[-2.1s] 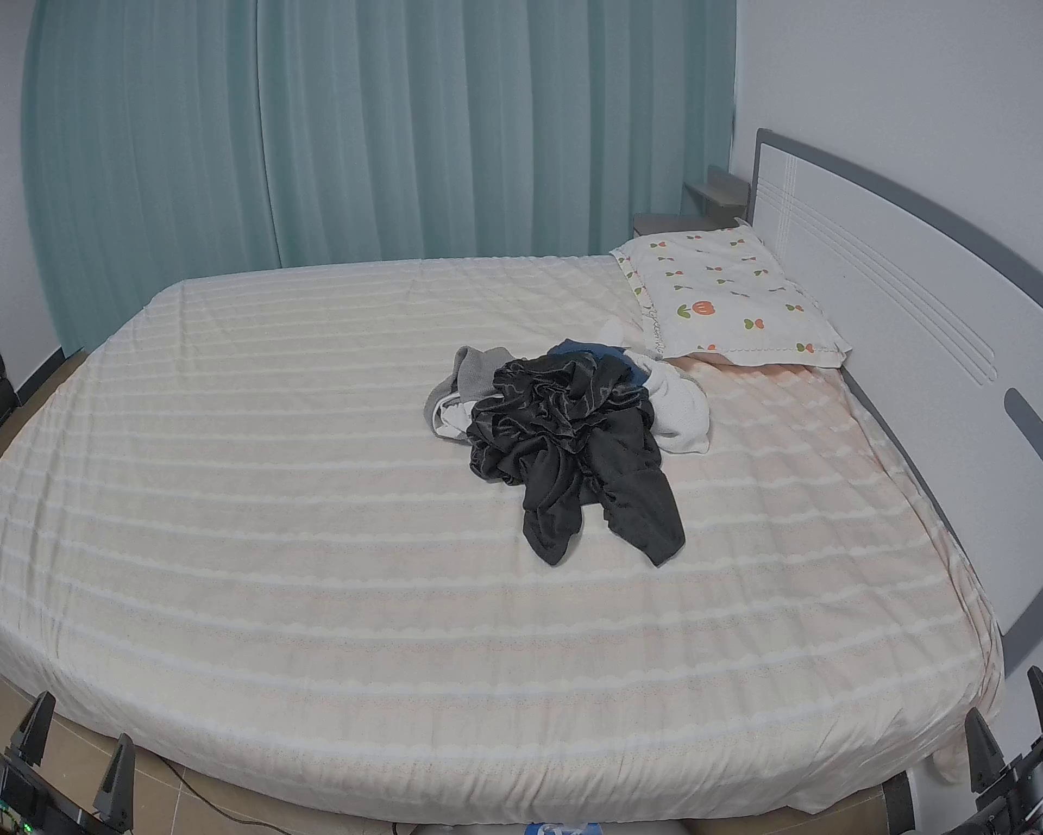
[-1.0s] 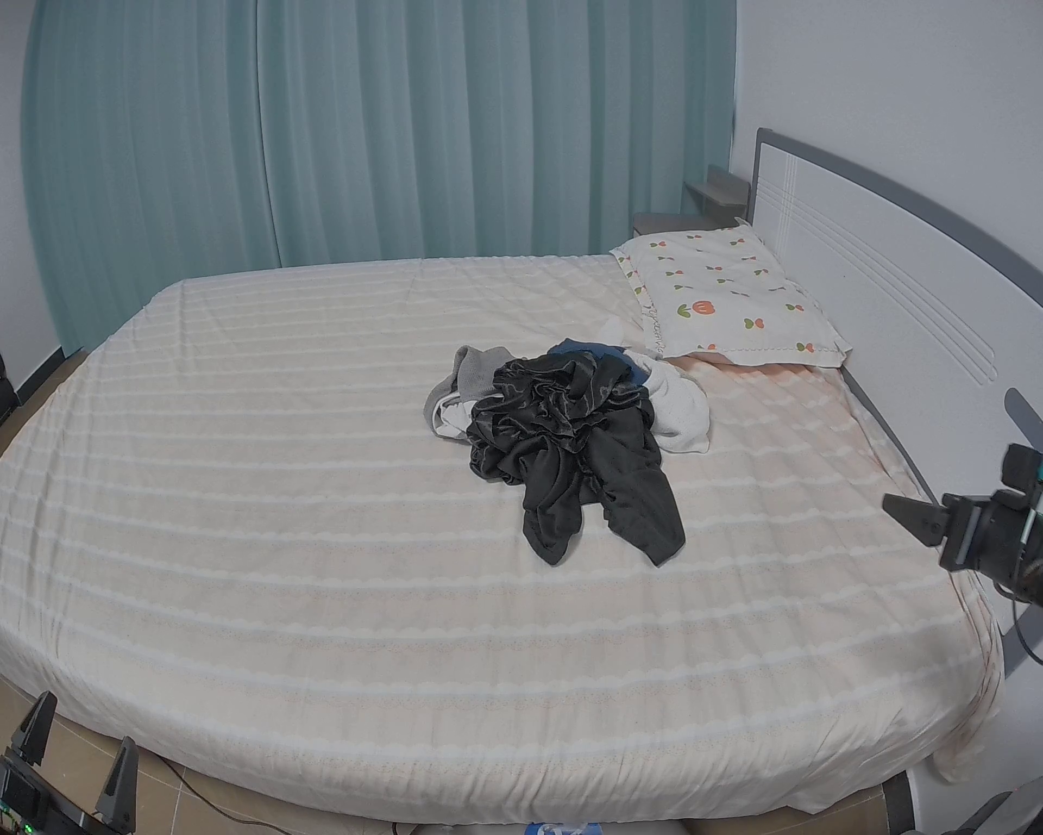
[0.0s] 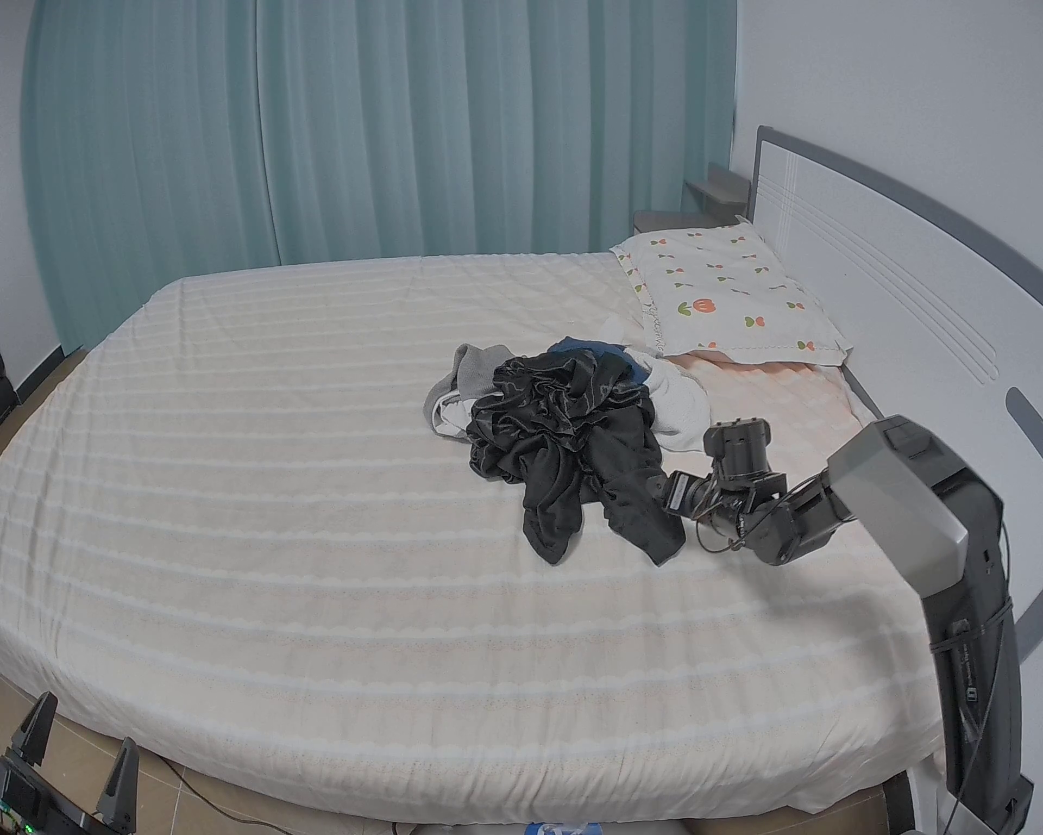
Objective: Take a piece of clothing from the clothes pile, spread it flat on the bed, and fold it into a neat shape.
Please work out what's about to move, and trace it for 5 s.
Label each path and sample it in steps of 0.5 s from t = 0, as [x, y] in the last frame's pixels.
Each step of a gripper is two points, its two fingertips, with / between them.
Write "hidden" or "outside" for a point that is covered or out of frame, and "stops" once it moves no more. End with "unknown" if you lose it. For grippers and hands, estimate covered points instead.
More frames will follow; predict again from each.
black T-shirt: [603, 483] [602, 483] [601, 483] [605, 485] [607, 505] [616, 533] [631, 543] [642, 540] [648, 514] [657, 487] [658, 471]
robot's left gripper: [53, 695]/[129, 740] [53, 695]/[129, 740] [53, 696]/[129, 740] [4, 645]/[66, 687] [72, 556]/[142, 591] [268, 552]/[358, 586] [427, 532]/[518, 556] [481, 527]/[562, 545] [500, 507]/[576, 523] [510, 534]/[583, 537] [531, 549]/[543, 548]
robot's right gripper: [649, 482]/[707, 500] [636, 497]/[682, 511] [650, 506]/[654, 507] [655, 484]/[659, 486] [646, 435]/[650, 437] [657, 416]/[661, 419] [691, 423]/[695, 425] [697, 395]/[701, 398] [714, 360]/[717, 363] [718, 264]/[721, 269] [708, 284]/[710, 288]

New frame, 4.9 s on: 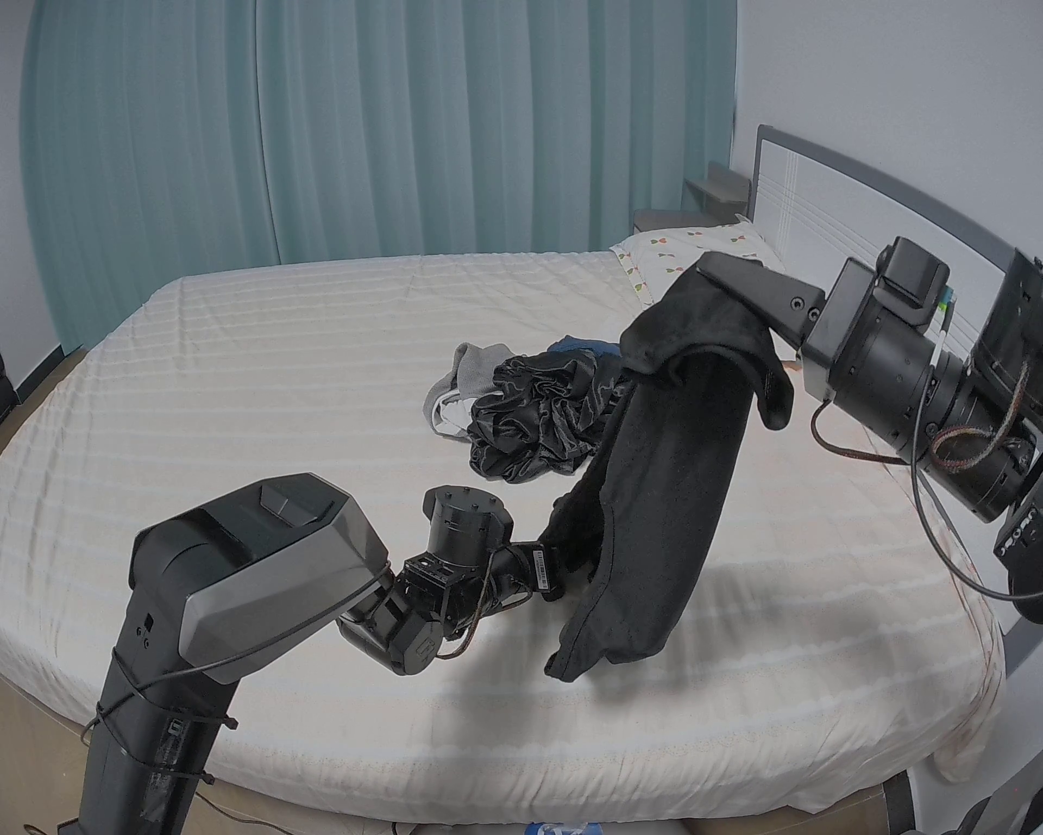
black T-shirt: [662, 465] [641, 498] [620, 531] [606, 553] [603, 559] [610, 556] [606, 540] [604, 527] [606, 517] [607, 511] [609, 526]
robot's left gripper: [521, 547]/[557, 545] [523, 511]/[528, 510] [442, 481]/[448, 478] [420, 513]/[425, 510] [418, 524]/[423, 521] [404, 515]/[409, 512] [378, 504]/[382, 500] [359, 483]/[363, 479] [350, 475]/[354, 471] [350, 475]/[354, 471] [359, 490]/[364, 486]
robot's right gripper: [713, 262]/[716, 266] [672, 352]/[676, 355] [665, 343]/[669, 346] [682, 408]/[686, 411] [675, 428]/[679, 430] [678, 417]/[682, 419] [667, 385]/[672, 388] [662, 333]/[666, 336] [663, 317]/[667, 320] [659, 313]/[663, 316] [670, 360]/[674, 363]

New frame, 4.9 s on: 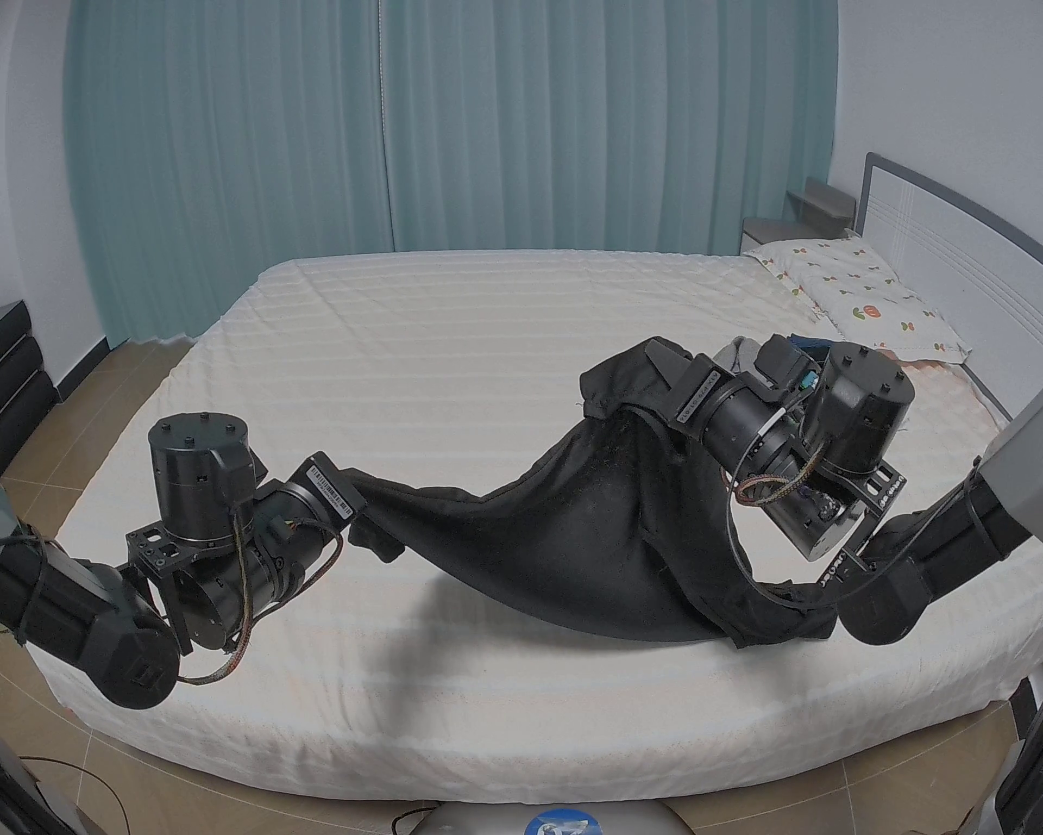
black T-shirt: [605, 522] [626, 545] [639, 509] [606, 413] [585, 462] [593, 525] [587, 563] [590, 592] [592, 602] stops
robot's left gripper: [354, 483]/[359, 479] [384, 530]/[389, 526] [359, 506]/[364, 502] [302, 339]/[307, 333] [360, 347]/[365, 342] [414, 399]/[418, 396] [422, 436]/[450, 410] [390, 489]/[441, 449] [363, 496]/[412, 456] [347, 509]/[397, 469] [344, 562]/[399, 521]
robot's right gripper: [664, 346]/[668, 348] [697, 398]/[701, 400] [784, 328]/[787, 332] [905, 75]/[906, 82] [799, 176]/[802, 180] [756, 269]/[759, 272] [725, 328]/[751, 346] [717, 414]/[768, 434] [726, 410]/[771, 436] [738, 434]/[779, 468] [745, 427]/[787, 456]

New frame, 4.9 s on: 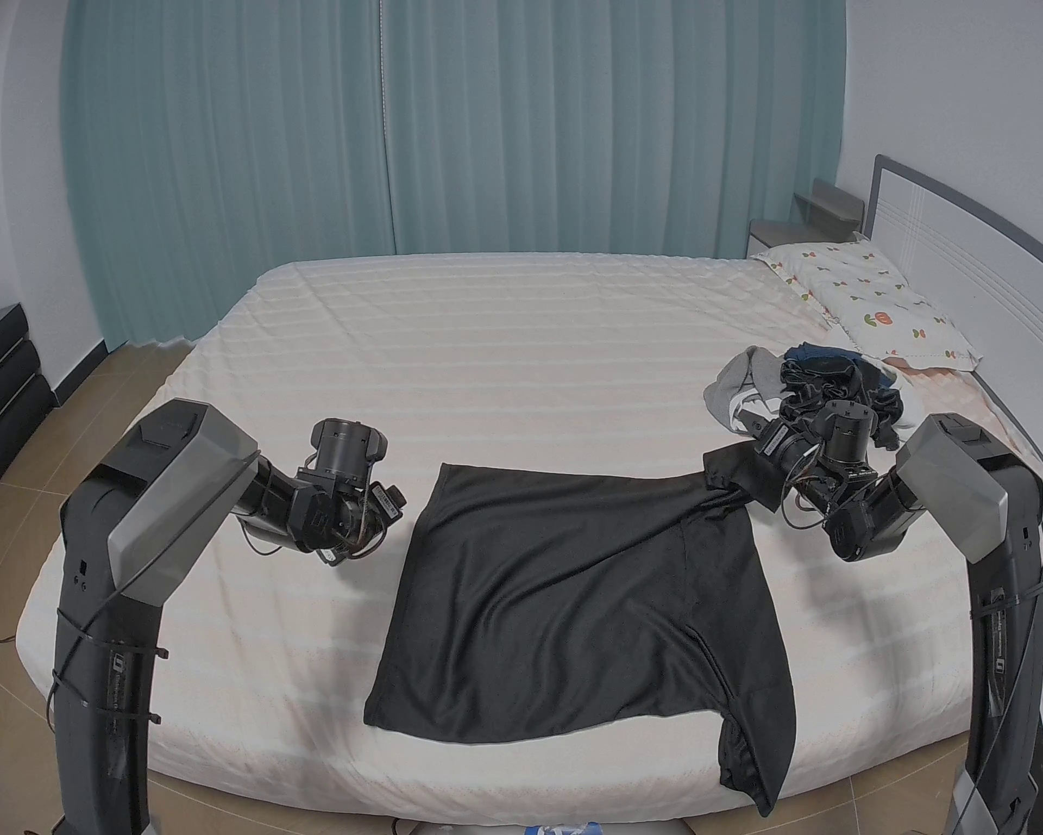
black T-shirt: [592, 605] [592, 605] [592, 605] [592, 605] [592, 605] [592, 605] [593, 605] [593, 605] [609, 609] [622, 612] [622, 614]
robot's left gripper: [345, 549]/[399, 509] [328, 603]/[383, 559] [322, 645]/[381, 602] [361, 692]/[426, 655] [382, 695]/[422, 675] [368, 696]/[372, 694] [356, 698]/[360, 696] [357, 700]/[361, 698] [357, 702]/[361, 701] [356, 707]/[360, 705] [356, 735]/[360, 733]
robot's right gripper: [746, 412]/[786, 445] [755, 464]/[801, 483] [779, 481]/[823, 506] [757, 547]/[807, 566] [759, 577]/[811, 593] [698, 584]/[760, 592] [670, 609]/[736, 602] [721, 604]/[725, 604] [833, 589]/[836, 590] [881, 587]/[883, 587] [881, 577]/[883, 578]

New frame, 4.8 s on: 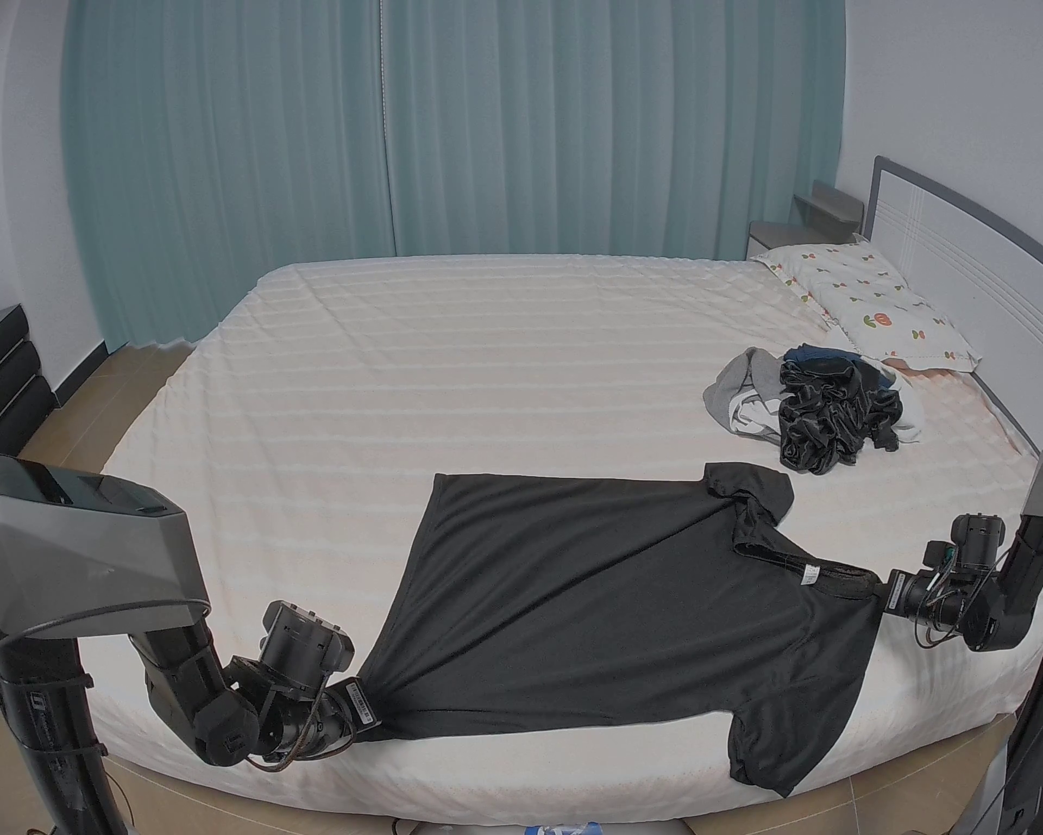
black T-shirt: [624, 613] [619, 616] [614, 618] [611, 620] [611, 620] [609, 612] [606, 601] [596, 594] [592, 573] [589, 558] [588, 551]
robot's left gripper: [355, 717]/[359, 715] [358, 753]/[363, 752] [351, 760]/[384, 753] [324, 732]/[398, 706] [335, 721]/[404, 686] [337, 724]/[406, 688] [350, 722]/[417, 682] [354, 727]/[422, 688] [352, 728]/[420, 689] [351, 715]/[416, 674] [351, 696]/[413, 654]
robot's right gripper: [880, 582]/[882, 583] [883, 567]/[885, 568] [876, 569]/[886, 573] [867, 557]/[905, 582] [853, 617]/[885, 648] [843, 632]/[875, 661] [837, 641]/[869, 670] [834, 643]/[867, 671] [828, 643]/[861, 671] [822, 617]/[852, 655] [811, 605]/[841, 645]

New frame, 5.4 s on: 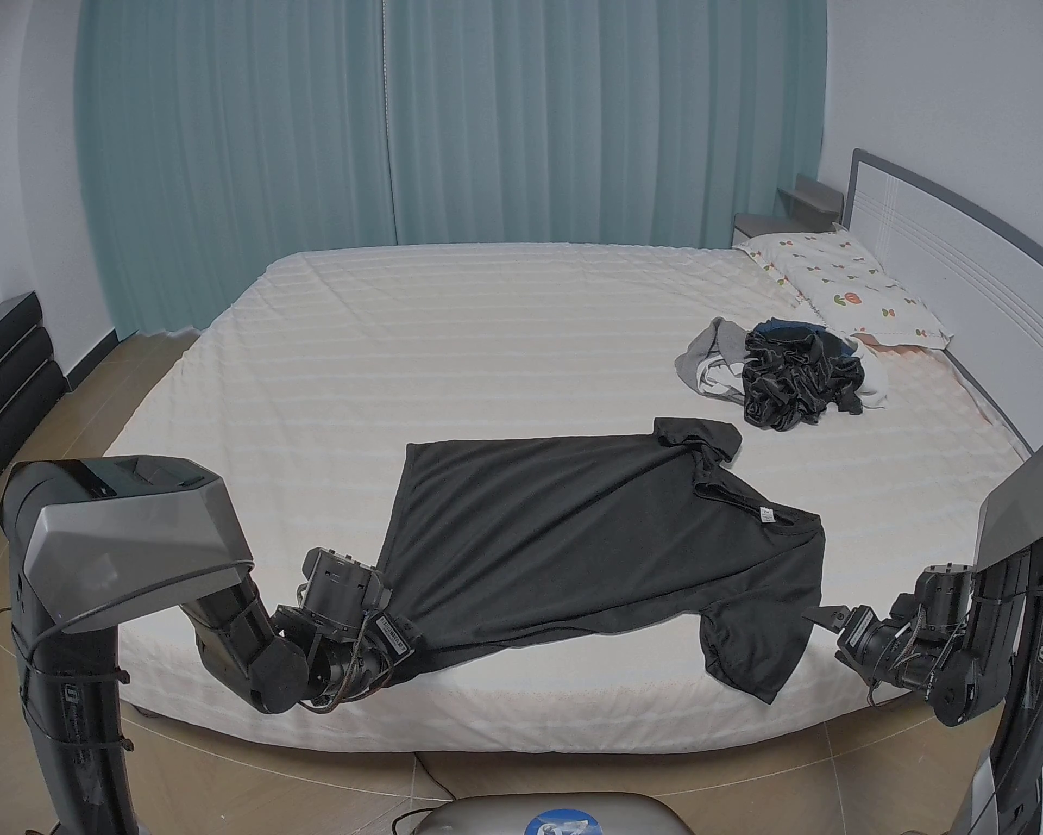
black T-shirt: [588, 551] [588, 551] [588, 554] [587, 560] [577, 572] [575, 576] [574, 598] [574, 630] [574, 641] stops
robot's left gripper: [368, 668]/[414, 635] [367, 642]/[370, 639] [361, 645]/[364, 642] [350, 654]/[353, 652] [339, 665]/[345, 662] [315, 669]/[376, 626] [311, 635]/[364, 584] [315, 626]/[366, 572] [322, 583]/[371, 528] [357, 512]/[406, 465] [365, 516]/[411, 475]
robot's right gripper: [808, 609]/[839, 649] [790, 609]/[824, 646] [798, 627]/[800, 629] [831, 646]/[833, 647] [838, 664]/[841, 666] [820, 637]/[850, 673] [817, 631]/[847, 667] stops

